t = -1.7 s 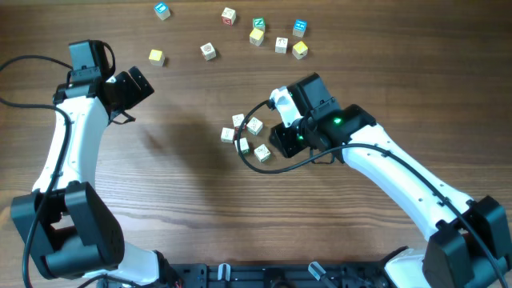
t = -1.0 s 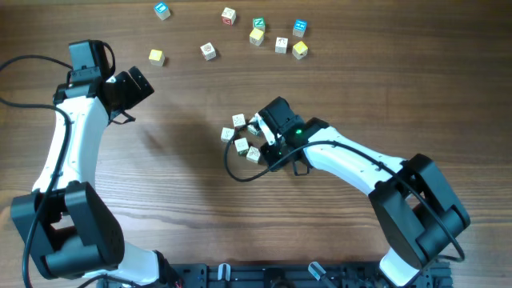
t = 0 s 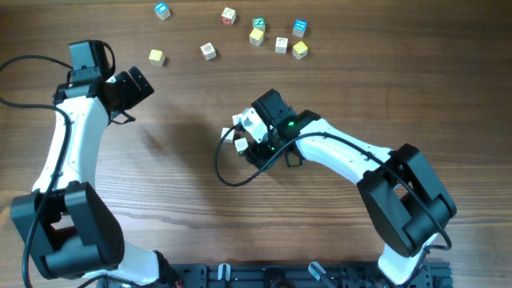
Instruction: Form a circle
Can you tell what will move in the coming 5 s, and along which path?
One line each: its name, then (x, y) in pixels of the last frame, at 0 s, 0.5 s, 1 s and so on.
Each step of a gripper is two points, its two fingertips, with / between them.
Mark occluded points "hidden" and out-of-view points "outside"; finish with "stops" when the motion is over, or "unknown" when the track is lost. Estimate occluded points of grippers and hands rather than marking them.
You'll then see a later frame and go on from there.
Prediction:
robot's right gripper: (249, 160)/(263, 144) (258, 156)/(266, 149) (259, 152)/(270, 142) (260, 154)/(273, 144) (279, 163)/(283, 160) (271, 157)/(271, 157) (270, 155)/(270, 155) (265, 148)/(266, 148) (264, 146)/(264, 145) (260, 148)/(261, 148) (262, 150)/(262, 149)

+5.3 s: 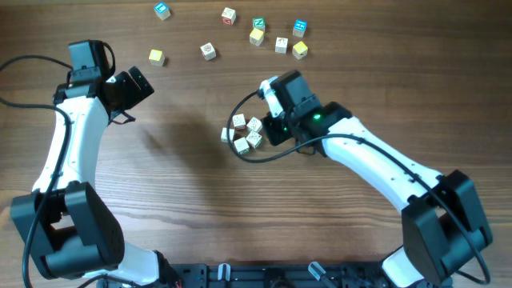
robot's left gripper: (114, 110)/(145, 88) (111, 102)/(143, 80) (197, 134)/(197, 134) (214, 133)/(215, 133) (217, 135)/(217, 135) (221, 136)/(221, 136) (218, 132)/(219, 132) (213, 113)/(213, 113) (228, 90)/(228, 90) (241, 104)/(241, 104) (242, 112)/(242, 112)
robot's right gripper: (270, 122)/(271, 121) (330, 91)/(366, 91) stops

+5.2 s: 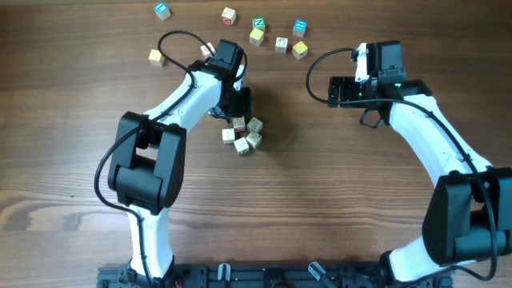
robot's left gripper: (242, 112)/(242, 112) (263, 104)/(263, 104) (261, 116)/(261, 116) (249, 99)/(249, 99) (239, 105)/(239, 105) (241, 111)/(242, 111) (240, 110)/(242, 110) (225, 101)/(226, 101) (216, 144)/(217, 143) (225, 153)/(240, 152) (226, 151)/(244, 147)

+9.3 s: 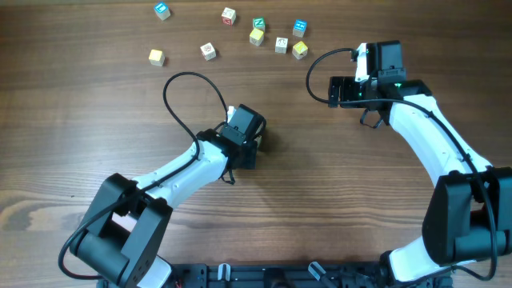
robot's left gripper: (232, 151)/(246, 153) (233, 150)/(245, 153) (228, 146)/(250, 152) (190, 112)/(190, 112) (167, 119)/(167, 119) (184, 116)/(184, 116) (195, 115)/(195, 115) stops
robot's right gripper: (330, 91)/(366, 90) (330, 91)/(366, 90) (330, 91)/(366, 90) (330, 90)/(366, 90) (330, 90)/(366, 90) (330, 90)/(366, 90) (330, 90)/(366, 90) (312, 88)/(313, 88) (260, 135)/(275, 127) (252, 147)/(263, 132) (250, 149)/(262, 134)

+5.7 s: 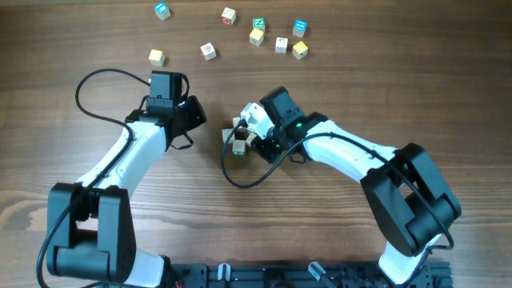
robot's right gripper: (253, 148)/(260, 139) (251, 149)/(262, 136) (251, 148)/(262, 136) (253, 146)/(260, 138) (253, 151)/(264, 139) (264, 132)/(271, 127) (272, 142)/(272, 142) (264, 152)/(264, 152) (260, 151)/(260, 151) (264, 153)/(265, 153) (266, 147)/(266, 147)

